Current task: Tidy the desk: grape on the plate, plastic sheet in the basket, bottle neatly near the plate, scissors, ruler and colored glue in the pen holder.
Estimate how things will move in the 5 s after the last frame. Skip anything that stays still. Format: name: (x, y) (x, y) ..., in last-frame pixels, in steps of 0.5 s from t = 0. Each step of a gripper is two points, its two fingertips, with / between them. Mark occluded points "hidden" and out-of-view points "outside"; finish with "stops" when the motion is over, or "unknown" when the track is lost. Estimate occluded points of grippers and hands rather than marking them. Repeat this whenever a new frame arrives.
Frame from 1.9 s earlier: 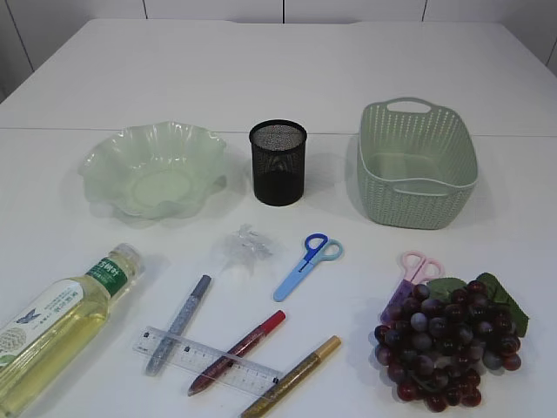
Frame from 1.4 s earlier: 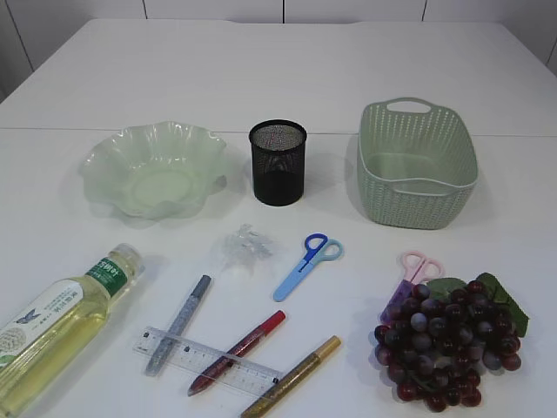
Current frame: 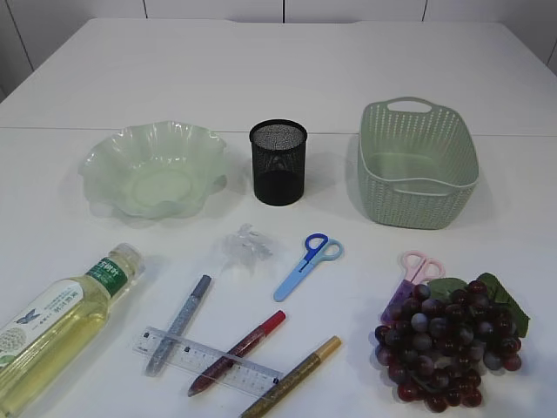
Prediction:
bunch of purple grapes: (448, 341) (448, 341) (448, 341) (448, 341) (448, 341) (448, 341) (447, 341) (442, 340) (438, 340) (436, 340) (440, 346)
robot's right gripper: outside outside (494, 278)/(548, 306) (452, 296)/(504, 332) (444, 292)/(490, 333) (456, 310)/(505, 354) (445, 315)/(494, 360) (438, 316)/(485, 359) (439, 319)/(478, 356) (447, 330)/(470, 348) (449, 340)/(474, 352)

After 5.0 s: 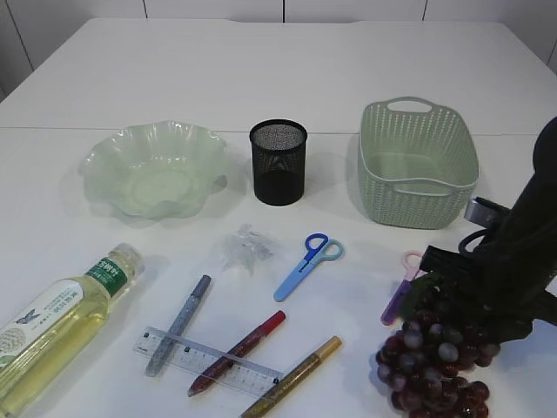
bunch of purple grapes: (440, 346) (454, 329) (477, 279) (494, 219) (476, 170) (430, 119) (399, 89) (376, 60) (370, 52) (365, 46) (365, 47)
robot's left gripper: outside outside outside outside outside (80, 113)/(90, 136) (169, 95)/(175, 110) (217, 92)/(217, 112) (293, 104)/(306, 129) (323, 93)/(340, 117) (369, 79)/(398, 112)
robot's right gripper: (449, 340)/(474, 352) (459, 327)/(484, 334) (483, 266)/(508, 271) (511, 205)/(536, 208) (489, 146)/(512, 147) (437, 98)/(454, 100) (407, 36)/(420, 44) outside outside outside outside

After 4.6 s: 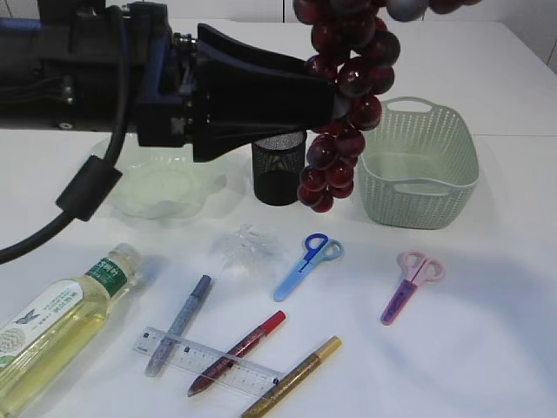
bunch of purple grapes: (364, 45) (366, 47) (361, 45) (360, 48) (358, 50) (354, 56) (353, 69) (355, 70) (351, 73) (347, 78) (323, 89)
robot's left gripper: (326, 88)/(345, 112) (382, 74)/(414, 107) (404, 82)/(430, 105) (418, 90)/(426, 98) (421, 80)/(428, 87) (424, 77)/(430, 84) (424, 78)/(431, 84) (427, 72)/(433, 79) (419, 69)/(425, 75) (396, 63)/(402, 69) (354, 84)/(361, 89)

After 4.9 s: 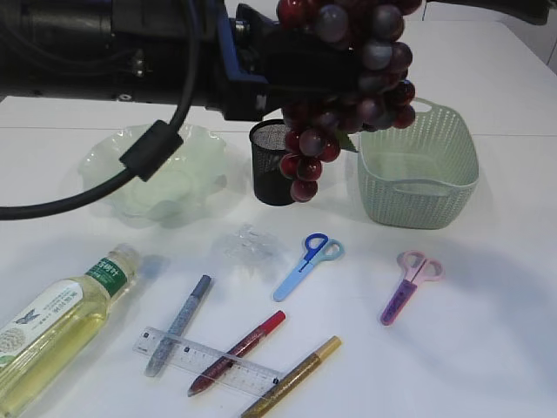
bunch of purple grapes: (343, 82) (262, 112) (180, 142) (134, 127) (84, 77) (120, 88) (150, 113) (154, 132) (150, 141) (150, 160) (150, 168)
robot's left gripper: (370, 70)/(377, 75) (300, 129)/(306, 135) (202, 136)/(209, 137) (137, 155)/(144, 157) (90, 64)/(99, 68) (130, 71)/(139, 74) (149, 96)/(157, 98) (160, 116)/(167, 118) (156, 115)/(174, 120) (151, 108)/(182, 114) (138, 102)/(171, 112)
robot's right gripper: outside outside outside outside/(435, 20) (422, 73)/(466, 78) (458, 125)/(506, 115) (460, 127)/(507, 115) (460, 124)/(507, 113) (464, 123)/(511, 110) (465, 124)/(512, 110) (463, 147)/(509, 132)

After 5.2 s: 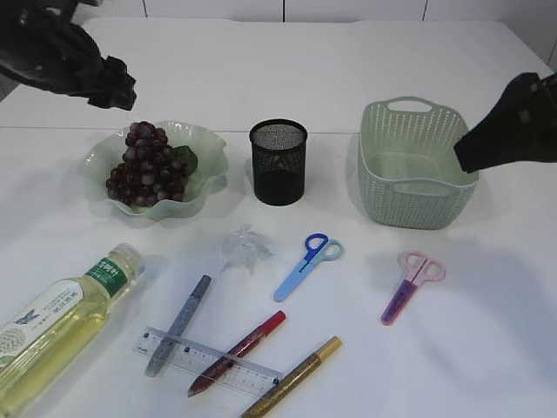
robot's left gripper: (117, 92)/(151, 103) (48, 63)/(92, 67) outside/(47, 36) outside/(19, 26) outside outside outside outside outside stops
robot's right gripper: (464, 158)/(510, 144) (475, 206)/(526, 204) (481, 222)/(535, 220) (380, 262)/(432, 243) (308, 212)/(355, 194) (255, 228)/(299, 209) (231, 237)/(273, 218) (225, 248)/(266, 228) (229, 258)/(267, 238) (231, 243)/(267, 221) (233, 238)/(268, 215)

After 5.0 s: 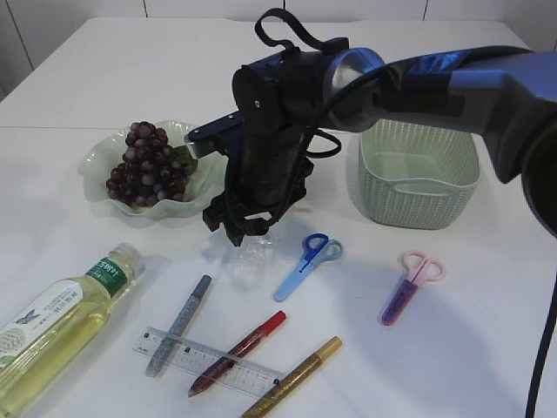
crumpled clear plastic sheet: (248, 253) (249, 254) (250, 255) (250, 258) (260, 265) (257, 230) (263, 178) (348, 102) (399, 94) (435, 114) (436, 114)
robot's right gripper: (233, 238)/(268, 215) (234, 248)/(269, 225) (234, 251)/(269, 227) (229, 259)/(262, 239) (248, 257)/(255, 253) (249, 237)/(254, 234) (237, 171)/(244, 168) (321, 86)/(328, 84) (441, 70)/(448, 69) (432, 109)/(438, 108) (428, 110)/(441, 108)

